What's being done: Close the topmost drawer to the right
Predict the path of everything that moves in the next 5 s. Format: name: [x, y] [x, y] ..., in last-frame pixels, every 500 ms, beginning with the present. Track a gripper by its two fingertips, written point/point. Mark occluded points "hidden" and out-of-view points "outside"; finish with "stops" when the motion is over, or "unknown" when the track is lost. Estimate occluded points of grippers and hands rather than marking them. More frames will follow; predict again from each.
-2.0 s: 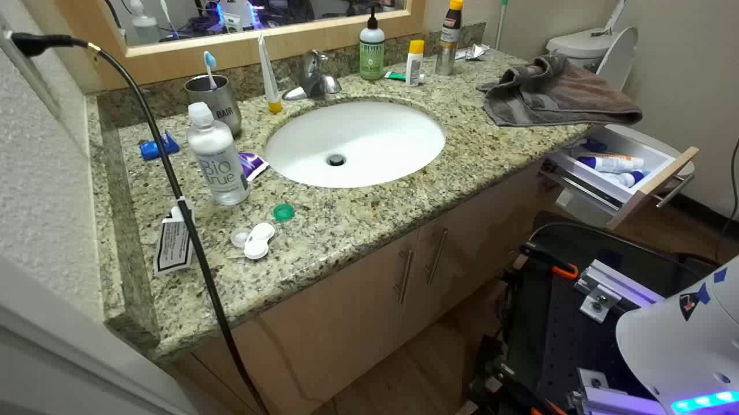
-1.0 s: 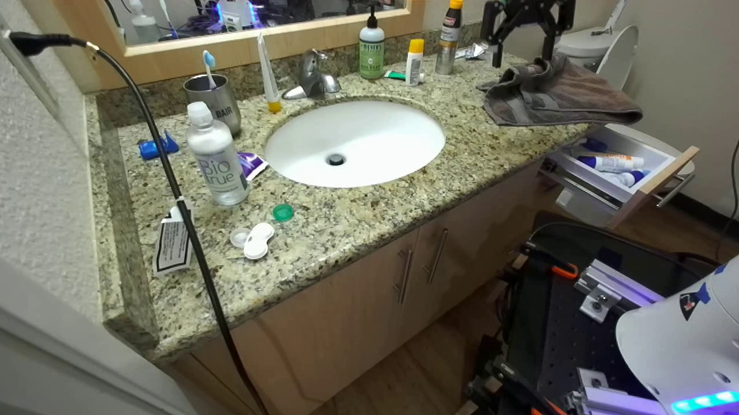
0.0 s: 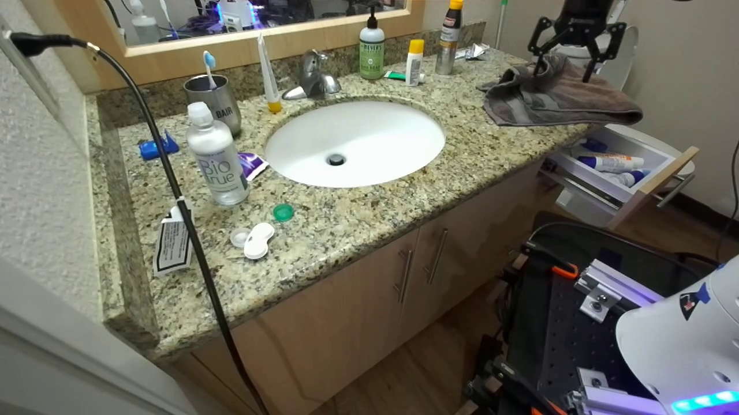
gripper: [582, 82]/[537, 77] [631, 107]/[587, 96] [638, 134]/[591, 127] [636, 139]/[597, 123] [663, 155]/[631, 130] [678, 176]/[641, 154] [678, 177]/[647, 153] [709, 186]/[689, 160] [701, 193]/[685, 168] [689, 188]/[677, 164] [701, 180]/[690, 155]

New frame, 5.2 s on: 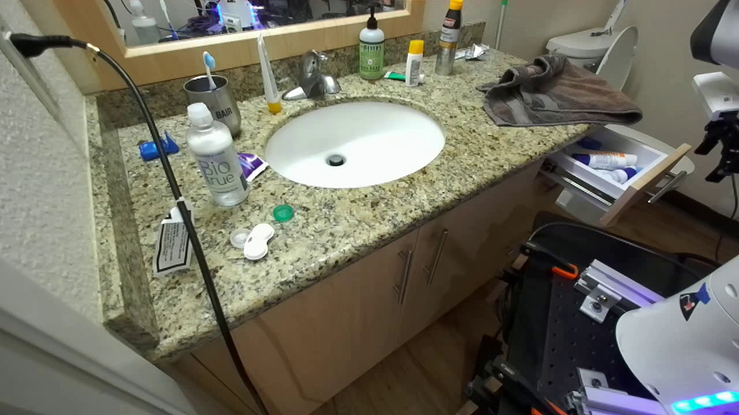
white drawer with wooden front: [611, 169] [611, 169] [606, 167] [597, 163] [593, 161] [591, 160] [590, 159] [590, 159] [588, 158] [571, 153] [557, 148]
gripper: [714, 181]/[701, 155] [713, 191]/[697, 166] [686, 190]/[671, 166] [667, 195]/[653, 172] [657, 183]/[646, 161] [625, 173]/[615, 152] [658, 162]/[649, 138] [693, 182]/[676, 157] [683, 188]/[666, 164] [640, 189]/[629, 166] [600, 176]/[599, 155]

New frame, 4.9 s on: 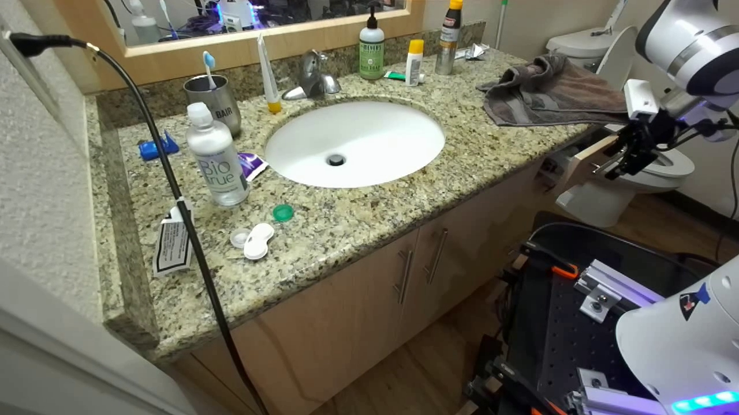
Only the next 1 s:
gripper: [612, 180]/[609, 158] [583, 172]/[584, 154] [627, 179]/[612, 158]

